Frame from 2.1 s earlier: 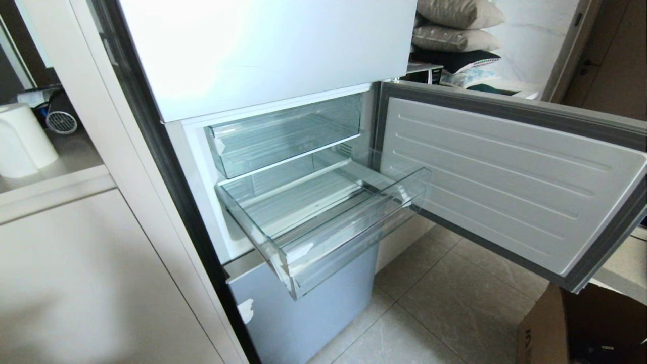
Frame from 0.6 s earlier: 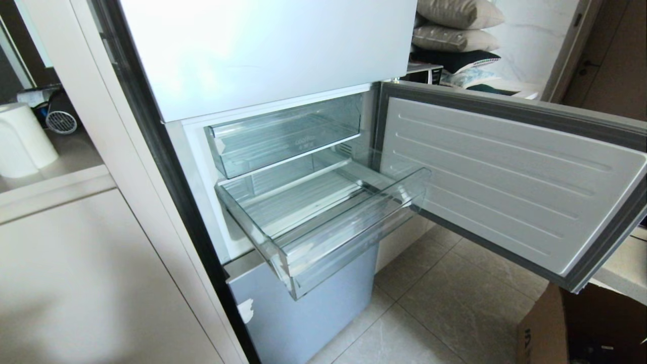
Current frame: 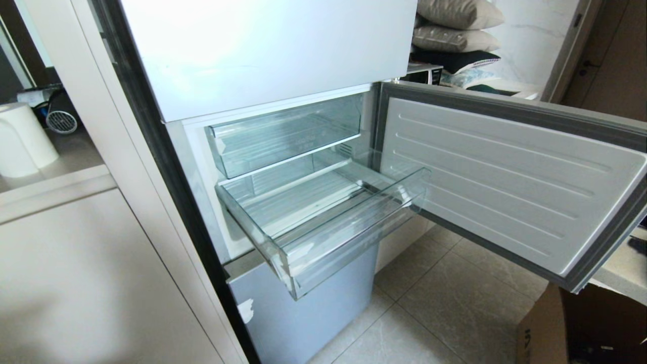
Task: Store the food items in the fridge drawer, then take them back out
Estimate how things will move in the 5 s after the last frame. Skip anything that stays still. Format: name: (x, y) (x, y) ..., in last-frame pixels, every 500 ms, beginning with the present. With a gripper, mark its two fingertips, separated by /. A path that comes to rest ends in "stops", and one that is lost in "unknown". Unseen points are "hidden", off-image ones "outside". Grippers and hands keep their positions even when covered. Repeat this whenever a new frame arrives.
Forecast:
clear plastic fridge drawer: (319, 216) (319, 216) (319, 216) (318, 215) (302, 199) (297, 193) (294, 190) (297, 190) (300, 189) (363, 190) (415, 190)
silver fridge door with white lining: (512, 176) (512, 176) (512, 176) (512, 176) (512, 176) (512, 176) (512, 176) (515, 177) (519, 179) (553, 183) (581, 187)
robot's right gripper: (638, 239)/(638, 239) (511, 253)/(512, 254) (440, 241)/(440, 241) (384, 233)/(384, 233) (350, 202)/(351, 202) (341, 204)/(342, 204) (336, 216)/(337, 216) (368, 259)/(369, 259) (392, 267)/(393, 267) (405, 268)/(406, 268) (419, 259)/(420, 259)

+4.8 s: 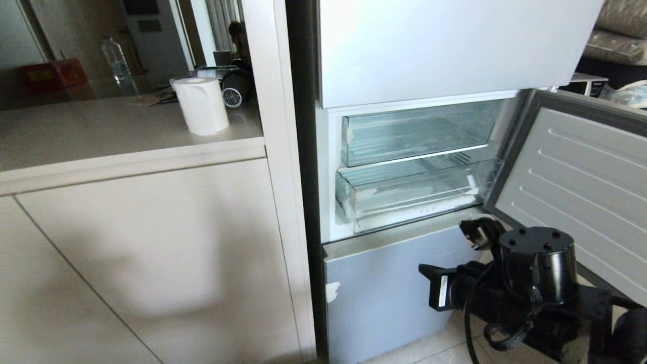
robot's right gripper: (420, 264)/(421, 264) (400, 242)/(401, 242) (371, 208)/(372, 208) (361, 198)/(362, 198) (404, 228)/(405, 228) (520, 220)/(522, 220) outside outside stops

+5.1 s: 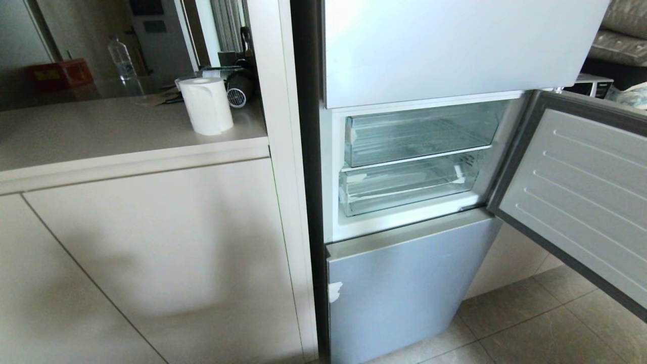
silver fridge door with white lining: (584, 190) (584, 190) (584, 190) (584, 191) (583, 195) (583, 197) (583, 197) (583, 197) (583, 197) (583, 200) (582, 204)

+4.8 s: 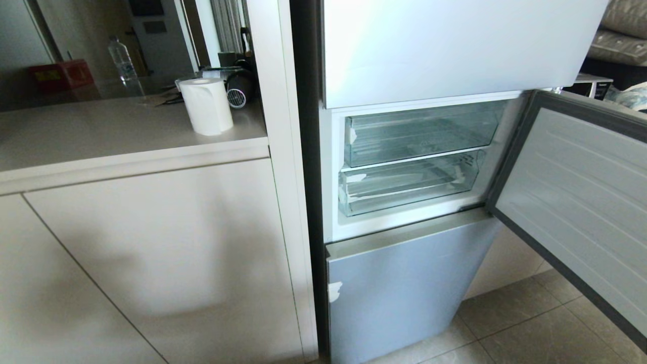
silver fridge door with white lining: (582, 202) (581, 206) (581, 206) (581, 206) (581, 206) (581, 206) (581, 206) (581, 206) (581, 209) (580, 213) (579, 217)

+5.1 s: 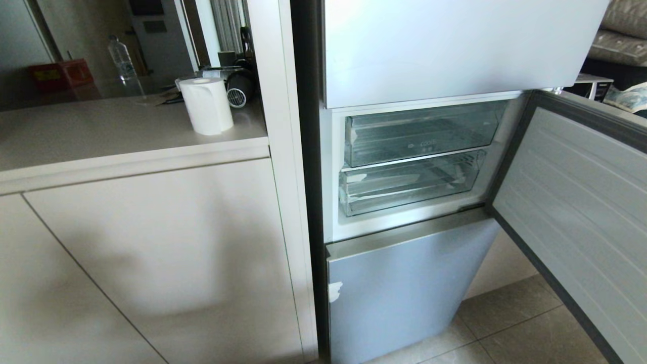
silver fridge door with white lining: (579, 217) (579, 217) (579, 218) (579, 221) (578, 225) (574, 230) (551, 236) (516, 234) (480, 215) (462, 203) (450, 191)
robot's right gripper: outside outside outside outside outside outside (627, 138)/(626, 140) (567, 141)/(566, 143) (567, 185)/(566, 187) (483, 223)/(483, 223) (419, 184)/(420, 185)

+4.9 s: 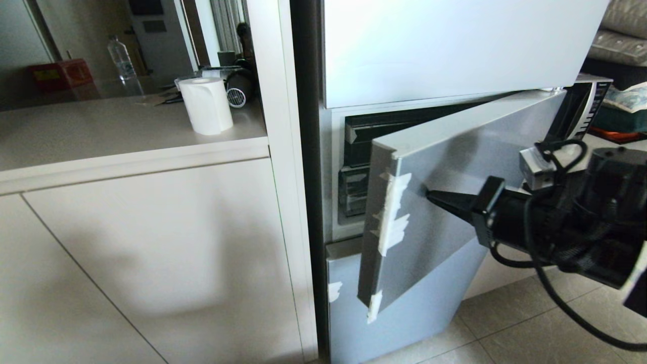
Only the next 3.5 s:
silver fridge door with white lining: (452, 195) (438, 169) stops
robot's right gripper: (431, 193)/(431, 194) (369, 150)/(370, 150) (391, 164)/(392, 164) (585, 284)/(587, 284) outside outside outside outside

